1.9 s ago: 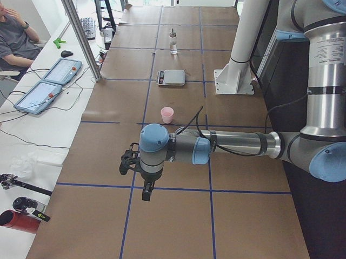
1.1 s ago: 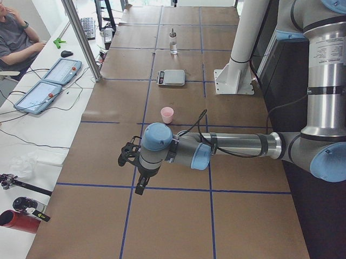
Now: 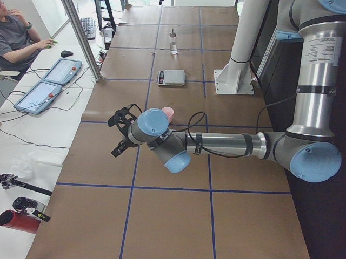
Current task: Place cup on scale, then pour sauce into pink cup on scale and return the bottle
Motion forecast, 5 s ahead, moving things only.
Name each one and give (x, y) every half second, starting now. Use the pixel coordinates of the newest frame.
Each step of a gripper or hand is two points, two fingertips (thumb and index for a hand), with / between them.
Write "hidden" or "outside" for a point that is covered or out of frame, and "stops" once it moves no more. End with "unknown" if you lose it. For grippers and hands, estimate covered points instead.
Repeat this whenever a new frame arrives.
pink cup: (167, 115) (167, 115) (167, 115) (167, 115) (167, 115) (167, 115) (167, 115) (167, 115) (166, 112) (164, 106) (164, 92)
green-handled reacher stick: (58, 33) (55, 32) (43, 27) (43, 25) (56, 27) (59, 28) (61, 28) (62, 29) stops
person's right hand: (52, 40)/(56, 42) (49, 37)/(54, 40) (43, 34)/(48, 37) (44, 33)/(50, 36) (54, 33)/(59, 38) (56, 34)/(61, 38) (56, 35)/(61, 38) stops
person's left hand: (11, 14)/(9, 10) (36, 34)/(40, 35) outside outside outside outside outside (21, 22)/(19, 19) (18, 15)/(15, 10) stops
robot's left gripper: (117, 150)/(132, 136) (130, 131)/(141, 117) (141, 121)/(147, 107) (151, 121)/(155, 108) (155, 123)/(158, 111) (159, 121)/(162, 112) (163, 122)/(166, 113) (165, 118)/(165, 116) (165, 114)/(165, 114) (163, 109)/(163, 109) (157, 93)/(157, 92)

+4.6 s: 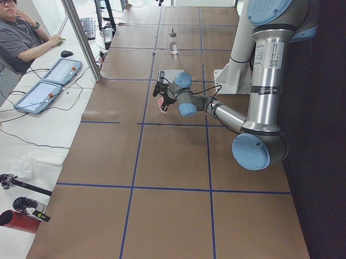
pink cup: (163, 105) (165, 90) (166, 75) (168, 69) (170, 70) stops
robot's left gripper: (162, 107)/(162, 107) (157, 88)/(157, 88) (162, 71)/(162, 70) (169, 69)/(169, 69) (170, 70)/(170, 69) (170, 70)/(170, 69) (171, 75)/(172, 66) (158, 79)/(162, 70) (134, 100)/(142, 92) (123, 157)/(134, 143) (145, 193)/(152, 173)
robot's right gripper: (161, 8)/(158, 3) (161, 8)/(158, 3) (161, 8)/(158, 3) (161, 7)/(158, 3) (161, 7)/(158, 3) (161, 7)/(158, 3) (161, 7)/(158, 3) (160, 9)/(158, 5) (164, 13)/(163, 10) (173, 16)/(173, 12) (181, 26)/(181, 22)

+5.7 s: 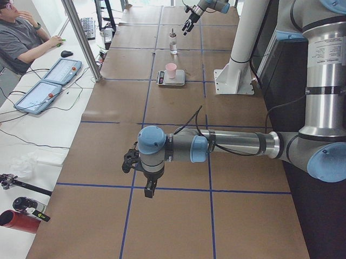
robot's right gripper: (185, 37)/(183, 32) (184, 44)/(183, 38) (183, 49)/(181, 43) (181, 48)/(179, 41) (177, 47)/(175, 41) (175, 47)/(174, 40) (173, 50)/(171, 43) (172, 50)/(170, 44) (170, 48)/(169, 43) (169, 44)/(168, 40) (165, 43)/(164, 38)

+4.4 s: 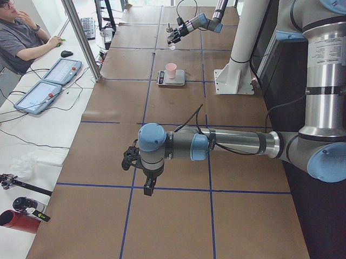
clear glass sauce bottle: (170, 38) (168, 39) (165, 40) (162, 41) (164, 43) stops
robot's right gripper: (169, 44)/(168, 40) (166, 43)/(165, 38) (163, 44)/(162, 39) (161, 49)/(160, 43) (163, 51)/(160, 43) (165, 52)/(163, 44) (164, 50)/(162, 43) (163, 49)/(161, 42) stops

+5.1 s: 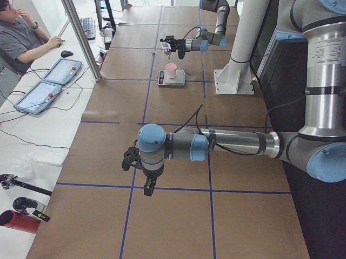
clear glass sauce bottle: (165, 45) (166, 46) (167, 47) (167, 47) (167, 45) (167, 44) (170, 43) (172, 43) (173, 41) stops
robot's right gripper: (163, 48)/(161, 42) (163, 48)/(161, 42) (163, 48)/(161, 42) (163, 51)/(161, 43) (164, 53)/(162, 44) (166, 49)/(164, 43) (167, 49)/(166, 44) (170, 49)/(169, 43) (171, 47)/(170, 43) stops

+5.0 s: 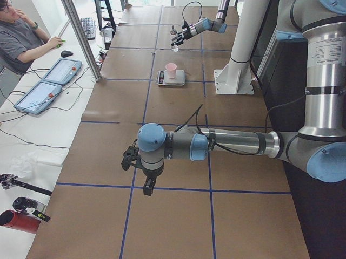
person's left hand: (15, 15)/(11, 10) (21, 12)/(19, 8) (27, 9)/(26, 5) (33, 7)/(34, 2) (34, 6)/(35, 1) (33, 6)/(34, 1) (29, 7)/(31, 3) (26, 8)/(27, 4) (23, 9)/(24, 5) (21, 10)/(22, 6) (19, 12)/(20, 6)
robot's right gripper: (172, 46)/(172, 42) (172, 47)/(172, 43) (172, 48)/(172, 43) (172, 48)/(172, 43) (172, 48)/(172, 43) (173, 48)/(173, 42) (174, 48)/(174, 42) (178, 49)/(177, 43) (185, 48)/(183, 43) (186, 42)/(184, 36) (176, 33)/(174, 27)

